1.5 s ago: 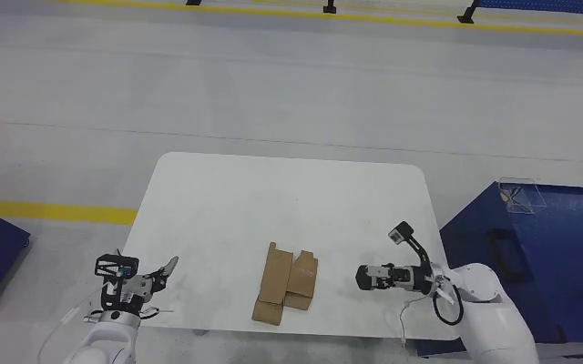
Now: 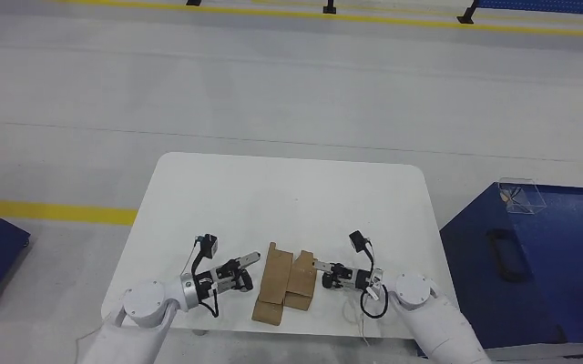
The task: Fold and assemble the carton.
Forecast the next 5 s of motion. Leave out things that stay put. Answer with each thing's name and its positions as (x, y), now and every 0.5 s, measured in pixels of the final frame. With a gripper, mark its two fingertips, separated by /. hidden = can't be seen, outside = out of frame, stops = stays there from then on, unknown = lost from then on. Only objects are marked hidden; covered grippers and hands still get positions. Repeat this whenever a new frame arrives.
brown cardboard carton: (285, 283) (281, 284) (275, 282) (268, 279) (270, 270) (277, 255) (291, 231) (304, 208) (305, 209) (298, 226) (302, 234)
robot's left gripper: (253, 277)/(259, 254) (257, 274)/(262, 247) (261, 279)/(263, 248) (262, 282)/(258, 248) (233, 261)/(209, 237) (236, 265)/(213, 240) stops
robot's right gripper: (314, 262)/(324, 278) (300, 270)/(312, 283) (295, 263)/(303, 281) (289, 273)/(290, 273) (300, 245)/(300, 246) (307, 281)/(307, 281) (344, 282)/(343, 283) (316, 234)/(316, 235) (315, 233)/(315, 234) (331, 248)/(330, 248) (336, 262)/(336, 261)

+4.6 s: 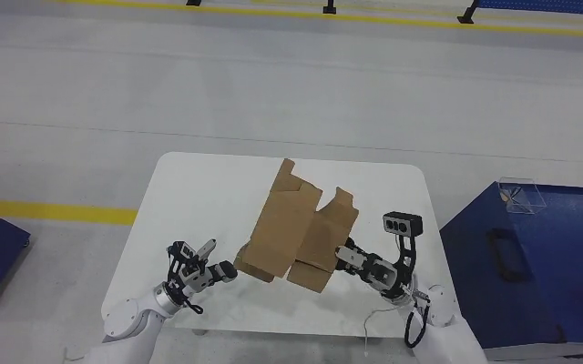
brown cardboard carton: (297, 229) (303, 235) (401, 177) (370, 201) (340, 224) (310, 248) (286, 260) (316, 242) (329, 238) (310, 254) (291, 271)
robot's right gripper: (336, 249)/(335, 248) (339, 259)/(339, 259) (415, 218)/(416, 218) (357, 303)/(358, 303) (382, 295)/(383, 295) (344, 281)/(343, 280) (325, 283)/(325, 282) (350, 261)/(349, 261) (329, 256)/(329, 257) (343, 263)/(342, 264) (322, 281)/(321, 281)

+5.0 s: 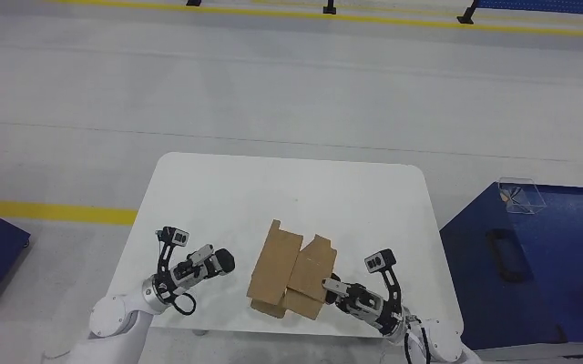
brown cardboard carton: (291, 271) (272, 303) (263, 296) (258, 262) (274, 267) (291, 273) (299, 280) (291, 292) (284, 303) (280, 311) (279, 316)
robot's left gripper: (234, 255)/(210, 247) (254, 300)/(237, 294) (254, 304)/(254, 304) (247, 266)/(246, 266) (270, 275)/(269, 275) (248, 252)/(225, 259) (224, 240)/(198, 246) (273, 286)/(267, 290) (270, 276)/(260, 278) (221, 262)/(252, 295) (238, 285)/(271, 319)
robot's right gripper: (322, 281)/(321, 281) (300, 308)/(300, 309) (298, 310)/(294, 312) (339, 303)/(331, 264) (295, 314)/(297, 284) (297, 291)/(297, 291) (289, 317)/(289, 316) (282, 349)/(282, 348) (285, 342)/(285, 341) (302, 326)/(302, 326) (292, 344)/(292, 344)

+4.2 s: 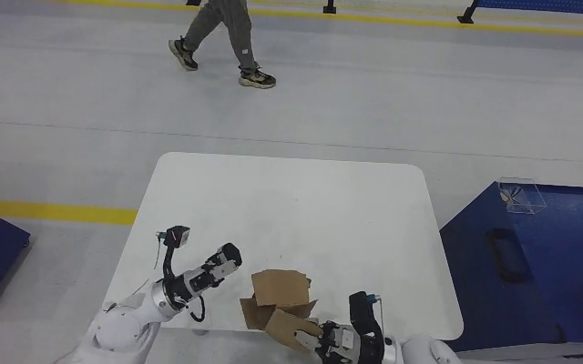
brown cardboard carton: (281, 308) (279, 313) (278, 318) (277, 324) (275, 321) (270, 318) (263, 303) (269, 281) (281, 260) (283, 268) (286, 268)
robot's left gripper: (241, 250)/(236, 265) (227, 275)/(262, 308) (236, 283)/(269, 316) (225, 282)/(261, 314) (238, 289)/(269, 317) (261, 299)/(261, 299) (248, 283)/(248, 283) (271, 285)/(271, 284) (290, 282)/(290, 281) (293, 288)/(293, 288) (296, 286)/(296, 286)
robot's right gripper: (293, 333)/(293, 333) (299, 332)/(299, 332) (290, 347)/(290, 346) (291, 344)/(291, 344) (291, 341)/(292, 340) (292, 341)/(293, 336) (354, 315)/(354, 268) (353, 313)/(354, 265) (345, 277)/(383, 241) (330, 273)/(366, 243) (301, 297)/(333, 261)

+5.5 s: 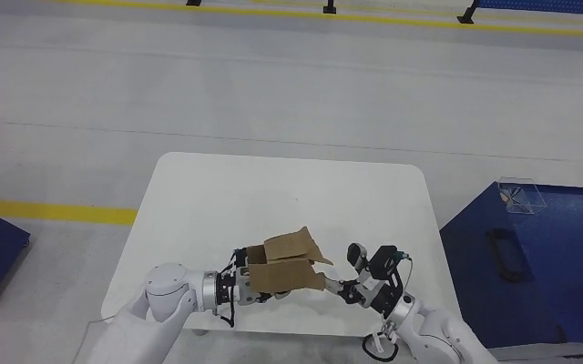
brown cardboard carton: (285, 264) (288, 264) (296, 280) (296, 289) (293, 286) (289, 281) (291, 281) (291, 278) (285, 265) (283, 267) (287, 273)
robot's left gripper: (295, 280)/(295, 279) (297, 277)/(297, 276) (305, 301)/(305, 301) (302, 305)/(302, 304) (302, 304)/(302, 304) (297, 295)/(297, 295) (303, 304)/(303, 304) (301, 292)/(301, 291) (295, 276)/(295, 276) (300, 286)/(300, 286) (300, 293)/(300, 293)
robot's right gripper: (317, 282)/(349, 247) (316, 281)/(349, 246) (322, 270)/(356, 242) (335, 263)/(367, 236) (313, 290)/(345, 254) (320, 283)/(351, 248) (316, 286)/(347, 252) (320, 277)/(350, 246) (325, 279)/(356, 248) (306, 283)/(338, 249) (325, 267)/(359, 238)

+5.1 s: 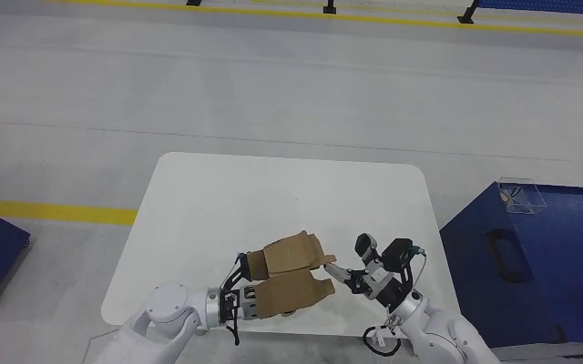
brown cardboard carton: (288, 274) (281, 276) (284, 284) (280, 274) (277, 265) (283, 277) (284, 281) (280, 275) (280, 276) (283, 280) (286, 284)
robot's left gripper: (301, 296)/(301, 296) (296, 296)/(296, 295) (289, 288)/(289, 287) (285, 282)/(284, 281) (286, 280)/(286, 280) (292, 293)/(292, 293) (297, 304)/(297, 304) (293, 295)/(293, 295) (289, 284)/(289, 283) (292, 294)/(292, 293) (295, 306)/(295, 305)
robot's right gripper: (324, 267)/(358, 237) (315, 279)/(349, 248) (306, 295)/(337, 257) (306, 290)/(337, 256) (316, 282)/(346, 252) (325, 274)/(355, 242) (303, 279)/(334, 248) (311, 280)/(341, 251) (310, 290)/(339, 257) (313, 290)/(342, 256) (315, 281)/(344, 247)

